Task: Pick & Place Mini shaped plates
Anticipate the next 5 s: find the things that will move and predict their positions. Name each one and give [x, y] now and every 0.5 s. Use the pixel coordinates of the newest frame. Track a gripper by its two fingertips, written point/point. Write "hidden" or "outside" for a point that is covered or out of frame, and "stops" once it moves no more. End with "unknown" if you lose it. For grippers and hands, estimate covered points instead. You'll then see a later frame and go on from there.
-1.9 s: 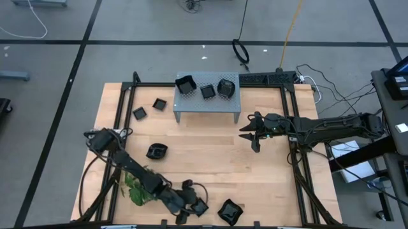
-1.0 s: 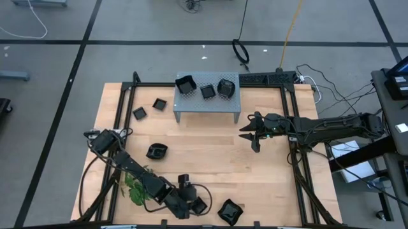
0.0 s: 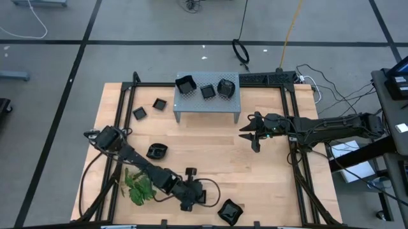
small black square dish: [200, 197] [208, 182] [207, 138] [204, 118] [201, 97] [203, 86] [206, 88] [209, 89] stops
robot's left gripper: [201, 190]/[201, 191] [210, 176]/[210, 176] [207, 133]/[207, 133] [204, 90]/[204, 90] [203, 83]/[204, 83] [206, 83]/[206, 83] [206, 83]/[206, 83] [207, 83]/[207, 84] [206, 83]/[207, 84] [207, 79]/[209, 85] [216, 101]/[217, 108]

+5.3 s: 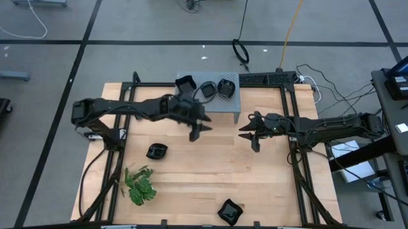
black flared square dish: [230, 212] [230, 212] [230, 212] [230, 212] [230, 212] [230, 214] [208, 185] [192, 160] [190, 153] [188, 147] [188, 146]
robot's left gripper: [212, 120]/[212, 128] [191, 131]/[190, 140] [179, 141]/[179, 149] [178, 145]/[178, 153] [178, 144]/[179, 152] [178, 144]/[179, 153] [178, 144]/[178, 153] [177, 145]/[177, 153] [176, 145]/[176, 154] [179, 151]/[178, 159] [186, 152]/[184, 159]
robot's right gripper: [238, 135]/[239, 130] [234, 129]/[235, 125] [233, 140]/[232, 136] [229, 184]/[228, 179] [226, 207]/[223, 202] [227, 209]/[224, 206] [207, 185]/[207, 185] [191, 138]/[191, 138] [190, 139]/[192, 136] [202, 148]/[202, 143] [219, 156]/[219, 150]

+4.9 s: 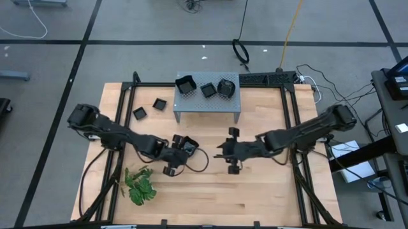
black flared square dish: [188, 146] [188, 146] [190, 144] [197, 131] [193, 92] [189, 86] [186, 83] stops
black leaf-shaped dish: [157, 151] [157, 151] [157, 151] [157, 151] [157, 151] [157, 151] [157, 151] [157, 151] [157, 151] [161, 153] [178, 158]
robot's left gripper: [186, 153]/[183, 160] [186, 148]/[185, 154] [186, 151]/[186, 151] [195, 138]/[195, 138] [191, 94]/[191, 94] [186, 86]/[186, 87] [185, 84]/[186, 86] [178, 116]/[179, 121] [158, 143]/[159, 149] [157, 149]/[160, 153] [195, 154]/[195, 159]
robot's right gripper: [217, 155]/[217, 149] [224, 159]/[224, 152] [226, 160]/[226, 154] [226, 160]/[226, 154] [230, 162]/[230, 157] stops

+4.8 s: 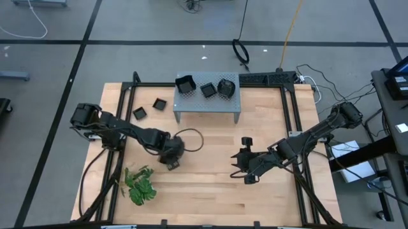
black leaf-shaped dish: [168, 156] [192, 160] [192, 160] [192, 160] [194, 158] [205, 152] [208, 148] stops
robot's left gripper: [173, 152]/[175, 157] [192, 158]/[191, 164] [182, 161]/[179, 167] [185, 160]/[181, 164] [190, 159]/[186, 163] [202, 154]/[199, 158] [203, 144]/[201, 149] [192, 133]/[194, 139] [188, 129]/[190, 136] stops
robot's right gripper: [232, 164]/[231, 159] [231, 165]/[231, 159] [230, 165]/[230, 159] [230, 165]/[230, 159] [230, 166]/[230, 161] [228, 167]/[228, 161] [224, 161]/[224, 155] [220, 161]/[217, 152] [210, 159]/[208, 153] [209, 156]/[208, 153] [210, 156]/[209, 151]

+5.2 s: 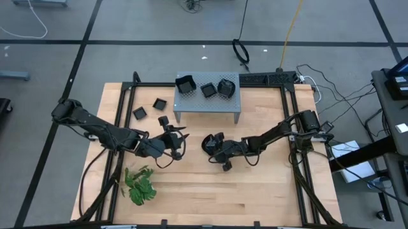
black leaf-shaped dish: [210, 145] [211, 148] [221, 122] [225, 102] [228, 86] stops
robot's left gripper: [187, 127]/[189, 133] [187, 127]/[189, 133] [187, 127]/[189, 133] [186, 121]/[189, 128] [185, 108]/[188, 114] [183, 100]/[186, 105] [182, 96]/[186, 102] [182, 95]/[185, 101] [168, 96]/[172, 101] [154, 104]/[157, 108] [140, 109]/[145, 112]
robot's right gripper: [210, 153]/[209, 150] [210, 155]/[210, 155] [218, 131]/[218, 131] [226, 100]/[226, 100] [230, 94]/[230, 94] [230, 94]/[230, 94] [228, 92]/[228, 91] [226, 100]/[224, 94] [222, 104]/[221, 97] stops

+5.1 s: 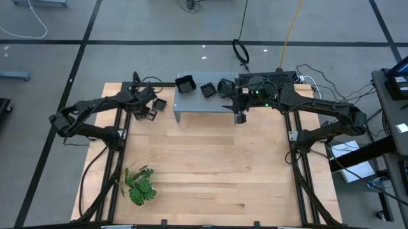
small black square dish: [140, 113] [140, 113] hidden hidden hidden hidden hidden hidden hidden [205, 154] [202, 144]
robot's left gripper: [139, 111]/[144, 113] [141, 117]/[146, 119] [154, 125]/[158, 128] [159, 134]/[161, 138] [158, 132]/[159, 137] [157, 126]/[159, 131] [155, 127]/[158, 131] [165, 141]/[165, 142] [189, 151]/[189, 151] [202, 159]/[202, 159] [200, 148]/[200, 149]
robot's right gripper: [222, 105]/[221, 98] [222, 105]/[221, 98] [222, 105]/[221, 98] [222, 105]/[221, 98] [222, 105]/[221, 98] [222, 105]/[221, 98] [222, 109]/[221, 102] [221, 120]/[219, 113] [219, 125]/[217, 118] [219, 139]/[217, 132] [222, 147]/[221, 140]

